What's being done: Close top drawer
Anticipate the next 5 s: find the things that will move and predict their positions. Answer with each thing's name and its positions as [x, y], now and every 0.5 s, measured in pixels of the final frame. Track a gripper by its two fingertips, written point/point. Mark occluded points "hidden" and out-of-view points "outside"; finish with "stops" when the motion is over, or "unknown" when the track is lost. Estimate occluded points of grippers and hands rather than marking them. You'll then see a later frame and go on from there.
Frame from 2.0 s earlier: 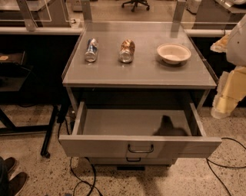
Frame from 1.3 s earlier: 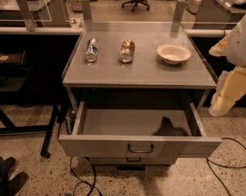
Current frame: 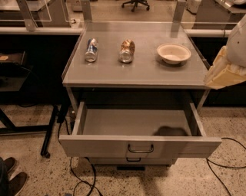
robot gripper with yellow fingers: [205, 80]/[207, 84] [211, 71]/[213, 75] [215, 73]/[216, 77] [215, 82]/[216, 86] [211, 96]/[213, 101] [204, 112]/[205, 116] [197, 132]/[198, 136] [186, 142]/[188, 146] [184, 146]/[185, 150] [180, 148]/[181, 152] [174, 142]/[175, 145]

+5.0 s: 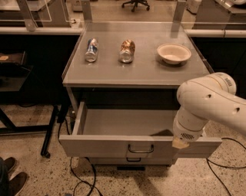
gray drawer with metal handle: [139, 126] [138, 123] [138, 122] [138, 122] [138, 119] [138, 115] [138, 113] stops
robot gripper with yellow fingers: [174, 142]/[175, 145] [171, 141]/[172, 145] [170, 140]/[172, 144] [170, 140]/[172, 144] [172, 132]/[171, 154] [174, 123]/[171, 163] [173, 124]/[171, 159] [171, 136]/[172, 147] [171, 136]/[173, 140] [172, 132]/[174, 136] [174, 128]/[175, 131]

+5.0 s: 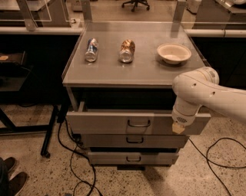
gray drawer with metal handle: [138, 113] [138, 113] [137, 109] [137, 106] stops
robot gripper with yellow fingers: [174, 128]/[175, 131] [173, 128]/[175, 131] [175, 119]/[173, 140] [176, 111]/[171, 147] [175, 114]/[172, 143] [175, 118]/[174, 134] [174, 122]/[175, 125] [173, 118]/[175, 122] [172, 116]/[174, 120] stops

